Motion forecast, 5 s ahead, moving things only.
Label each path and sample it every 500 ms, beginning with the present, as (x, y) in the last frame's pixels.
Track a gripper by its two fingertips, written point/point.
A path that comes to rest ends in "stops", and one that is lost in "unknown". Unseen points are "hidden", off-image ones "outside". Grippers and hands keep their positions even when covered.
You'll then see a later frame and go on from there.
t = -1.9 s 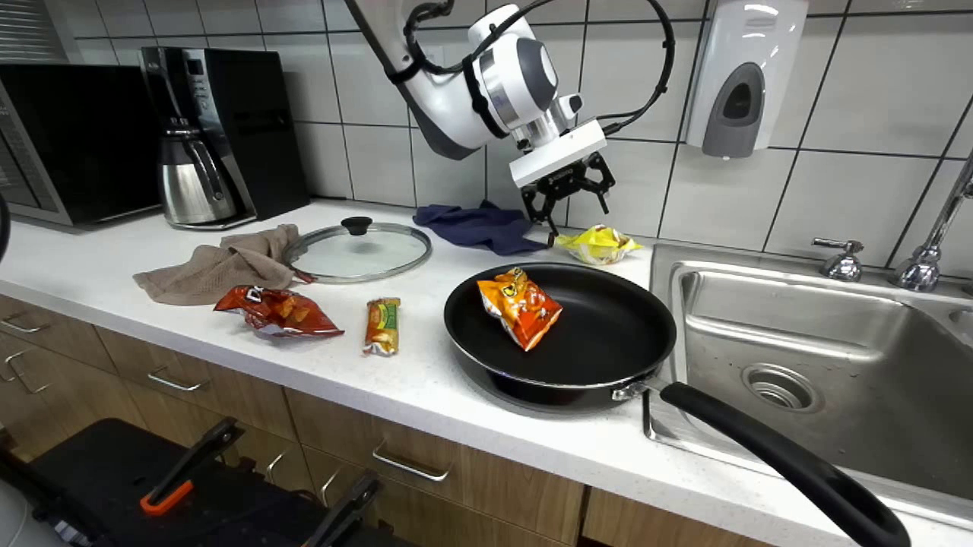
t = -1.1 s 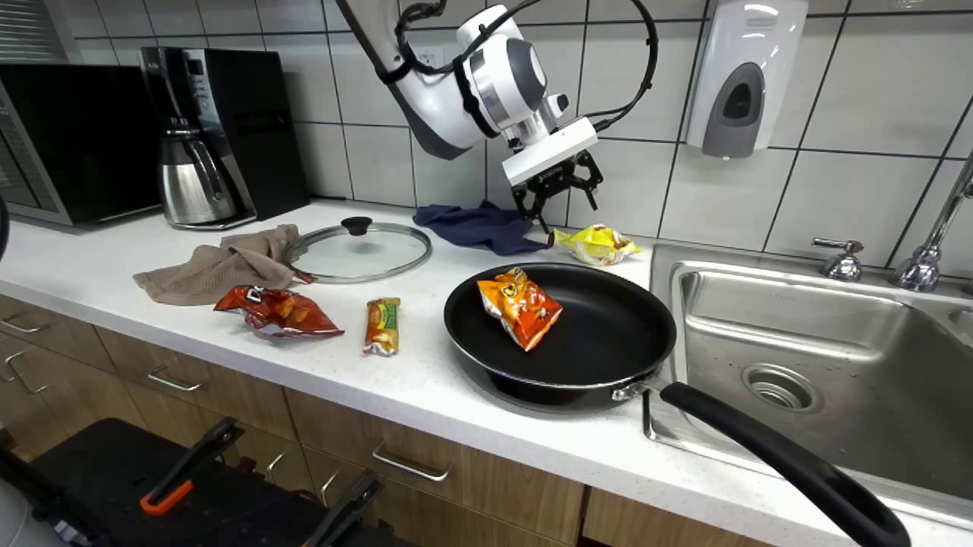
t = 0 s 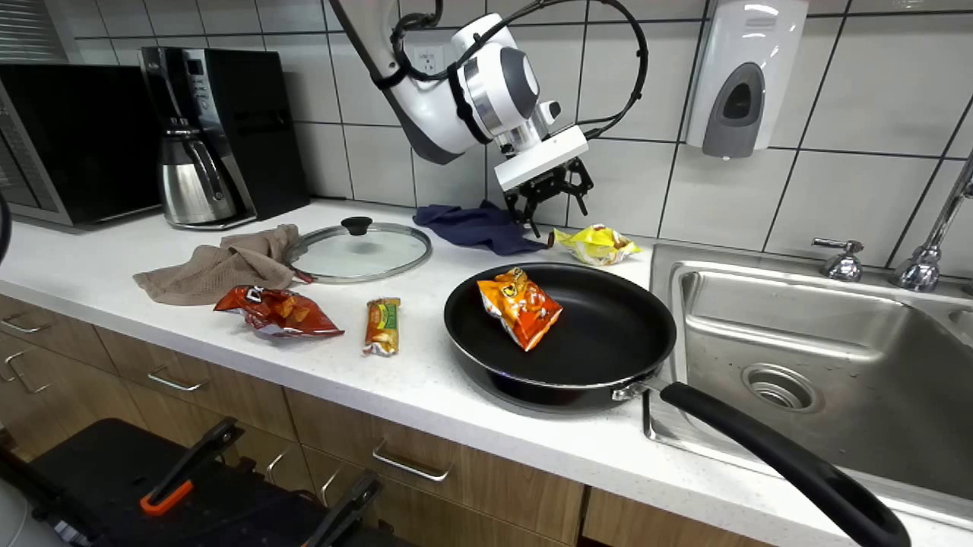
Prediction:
yellow chip bag: (598, 245) (598, 245) (599, 245) (600, 245) (604, 243) (606, 236) (601, 223) (599, 216) (596, 222) (601, 222) (588, 223)
gripper: (582, 214)/(540, 236) (581, 221)/(538, 243) (577, 230)/(546, 245) (565, 240)/(560, 242) (570, 236)/(570, 236) (586, 210)/(586, 210) (594, 187)/(594, 188) (593, 177)/(592, 177) (589, 181)/(589, 181) (594, 176)/(594, 176) (580, 179)/(579, 179)

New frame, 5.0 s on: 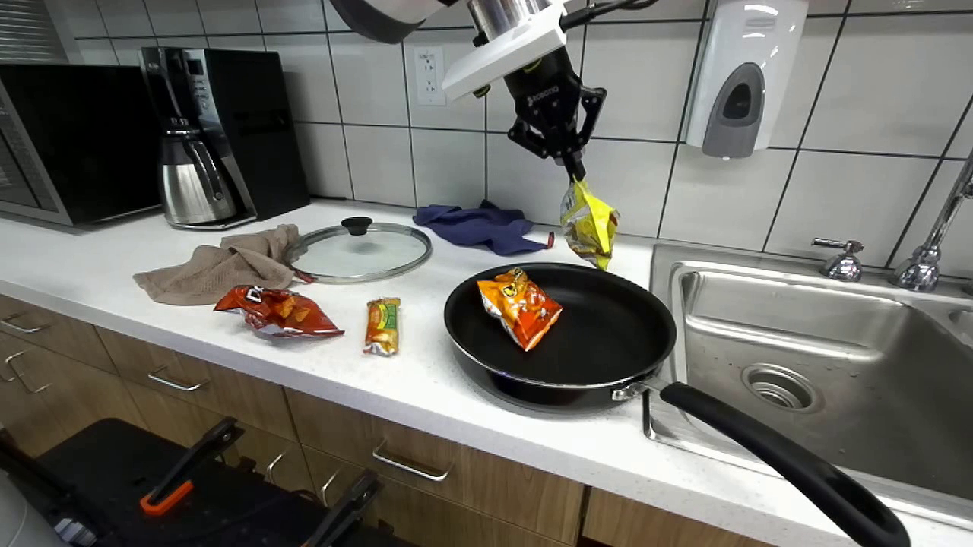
yellow chip bag: (588, 223) (599, 231) (598, 236) (596, 261) (605, 283) (614, 304) (603, 313) (579, 321) stops
gripper: (580, 179)/(579, 179) (582, 182)/(582, 183) (588, 181)/(588, 181) (585, 204)/(585, 204) (596, 226)/(595, 226) (597, 252)/(597, 252) (615, 245)/(589, 253) (641, 205)/(580, 228) (592, 209)/(534, 222) (546, 203)/(491, 209) (535, 205)/(481, 210)

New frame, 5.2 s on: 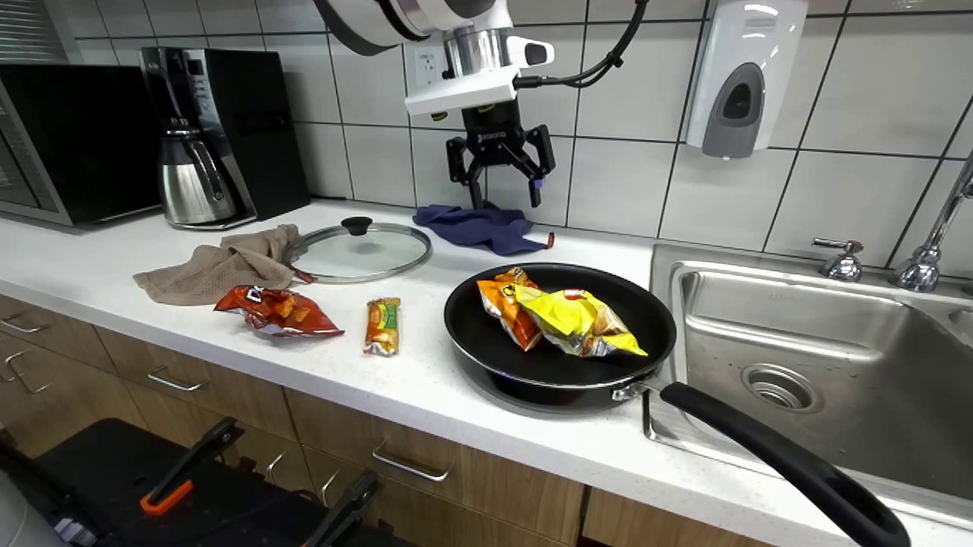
gripper: (535, 206)/(481, 210) (535, 206)/(481, 210) (522, 199)/(467, 205) (451, 190)/(396, 196) (384, 207)/(326, 210) (360, 228)/(299, 230) (362, 229)/(301, 231) (342, 233)/(279, 236) (303, 233)/(233, 239) (287, 267)/(210, 274) (304, 271)/(230, 286)

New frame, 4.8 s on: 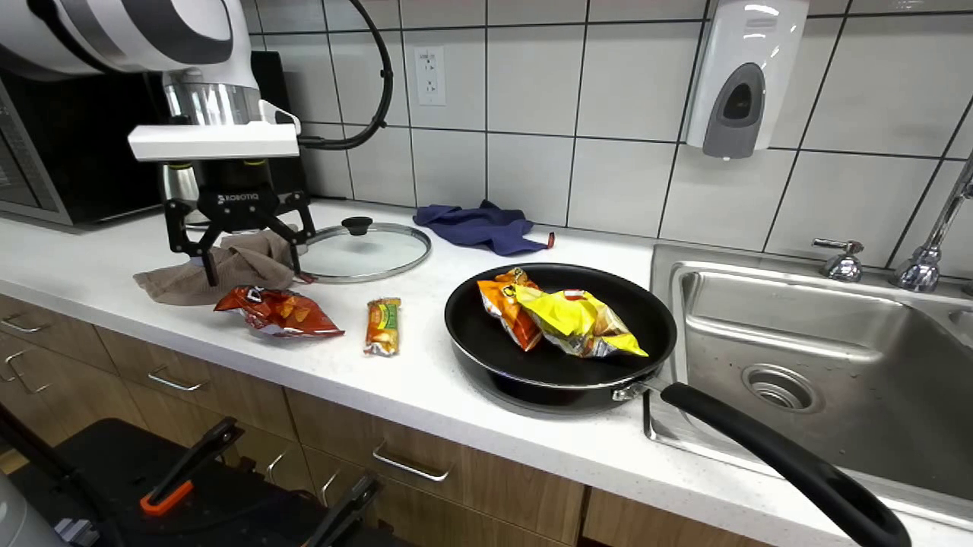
red Doritos bag: (280, 311) (280, 311) (280, 311) (280, 311) (282, 311) (291, 309) (299, 294) (317, 262) (349, 249) (391, 250) (436, 261)
gripper: (296, 271)/(220, 283) (313, 270)/(240, 288) (322, 269)/(253, 289) (323, 277)/(257, 296) (318, 287)/(268, 303) (302, 298)/(289, 302) (301, 287)/(300, 287) (319, 249)/(319, 249) (355, 234)/(354, 234) (395, 234)/(395, 234) (442, 246)/(441, 246)

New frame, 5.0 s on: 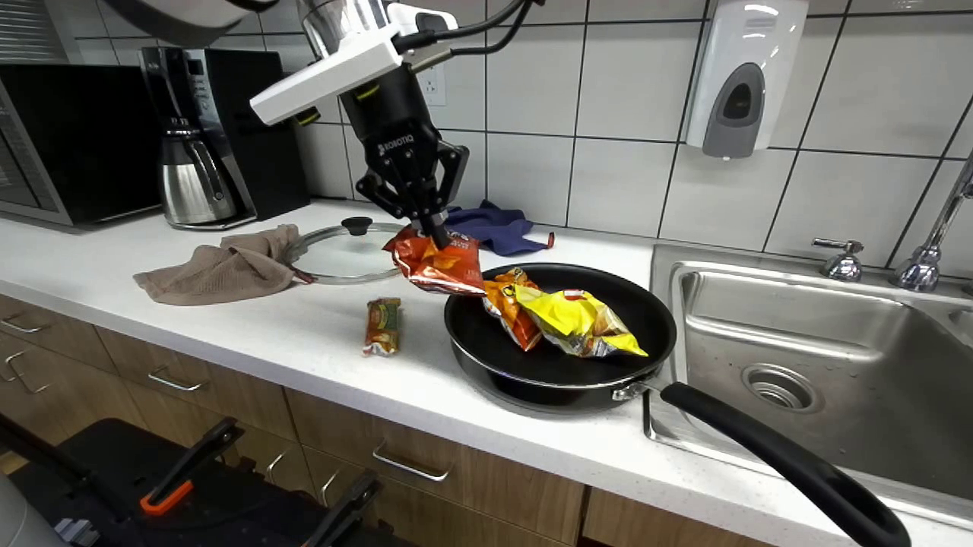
yellow chip bag: (579, 321) (579, 321) (581, 321) (586, 322) (591, 322) (598, 322) (604, 322) stops
red Doritos bag: (436, 261) (465, 299) (483, 316) (497, 317) (508, 319) (517, 323) (521, 326) (514, 331) stops
gripper: (442, 246)/(441, 246) (465, 280)/(464, 281) (487, 299)/(486, 299) (499, 295)/(499, 295) (509, 310)/(508, 311) (518, 316)/(517, 316) (527, 316)/(526, 316) (541, 302)/(510, 309) (558, 250)/(490, 271) (523, 210)/(459, 231) (469, 201)/(412, 209)

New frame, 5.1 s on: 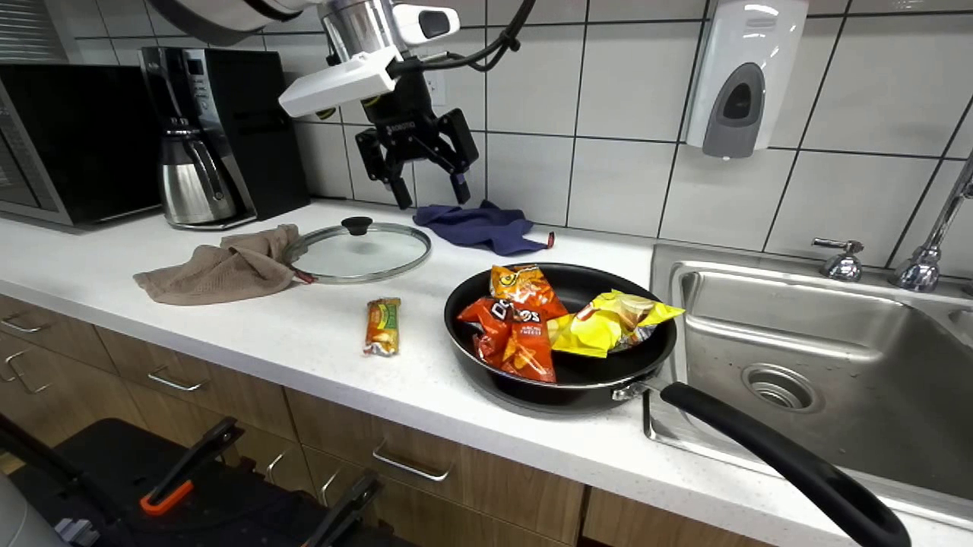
gripper: (463, 200)/(408, 207) (445, 202)/(392, 205) (445, 201)/(392, 205) (445, 201)/(393, 205) (443, 201)/(390, 205) (421, 203)/(371, 203) (404, 200)/(355, 203) (382, 195)/(335, 197) (373, 204)/(327, 204) (379, 216)/(334, 217) (387, 223)/(343, 225)

